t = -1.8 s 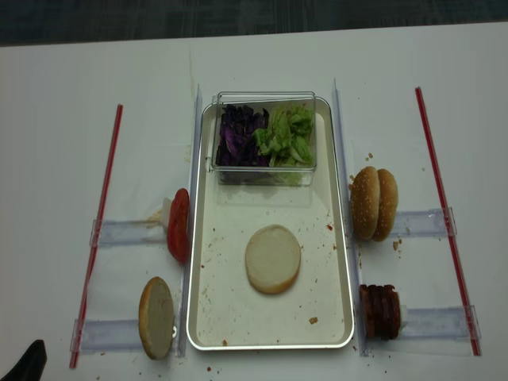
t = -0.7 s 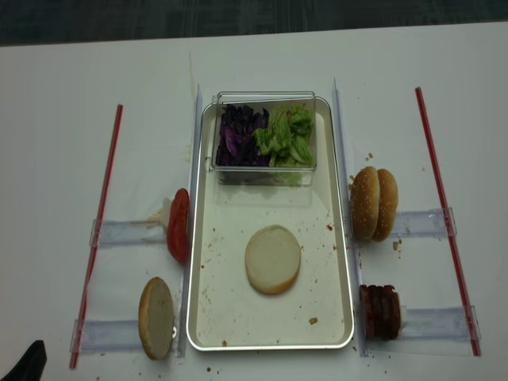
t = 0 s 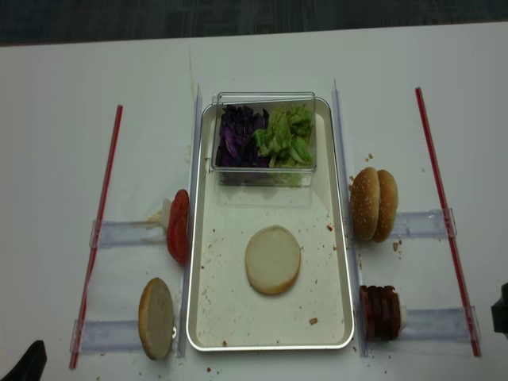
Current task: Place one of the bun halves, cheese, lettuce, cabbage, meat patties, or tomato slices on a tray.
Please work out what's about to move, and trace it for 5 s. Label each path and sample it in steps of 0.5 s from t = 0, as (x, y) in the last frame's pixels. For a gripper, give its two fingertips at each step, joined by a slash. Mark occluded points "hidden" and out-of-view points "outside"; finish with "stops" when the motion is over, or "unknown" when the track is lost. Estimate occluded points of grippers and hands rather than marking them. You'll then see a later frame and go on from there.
right gripper: (498, 332)/(506, 330) (484, 338)/(506, 336) (463, 267)/(506, 264) (426, 151)/(479, 144) (406, 106)/(454, 105) (357, 100)/(397, 93) (298, 131)/(335, 117) (272, 147)/(302, 132) (277, 149)/(295, 140) (282, 152)/(289, 147) (283, 144)/(287, 141)

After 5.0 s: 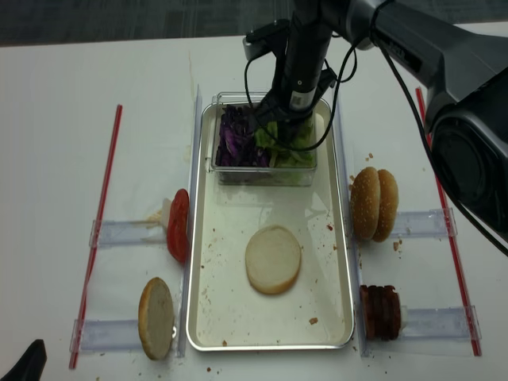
green lettuce leaf: (285, 129) (276, 79) (252, 74) (279, 176) (289, 223) (282, 243) (275, 254) stops
right gripper: (283, 144)/(287, 141) (279, 78)/(283, 75) (270, 68)/(276, 66) (297, 169)/(303, 166) (303, 213)/(309, 210) (291, 232)/(297, 230) (285, 246)/(291, 244) (283, 254)/(289, 251) (282, 264)/(299, 248) (280, 275)/(309, 246) (280, 275)/(317, 236)

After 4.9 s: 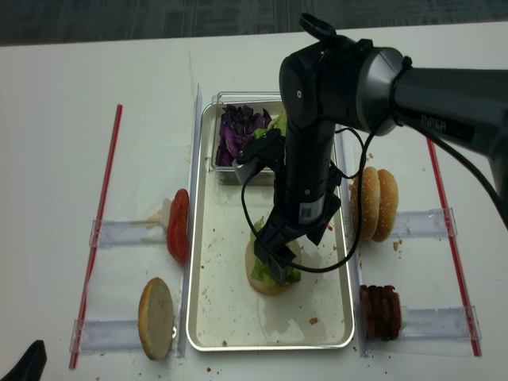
right gripper: (279, 283)/(316, 244) (280, 250)/(322, 210) (302, 199)/(350, 164) (385, 134)/(440, 119) (444, 139)/(502, 136) (464, 231)/(506, 228) (491, 311)/(506, 308) (506, 344)/(506, 343) (506, 341)/(506, 340) outside outside

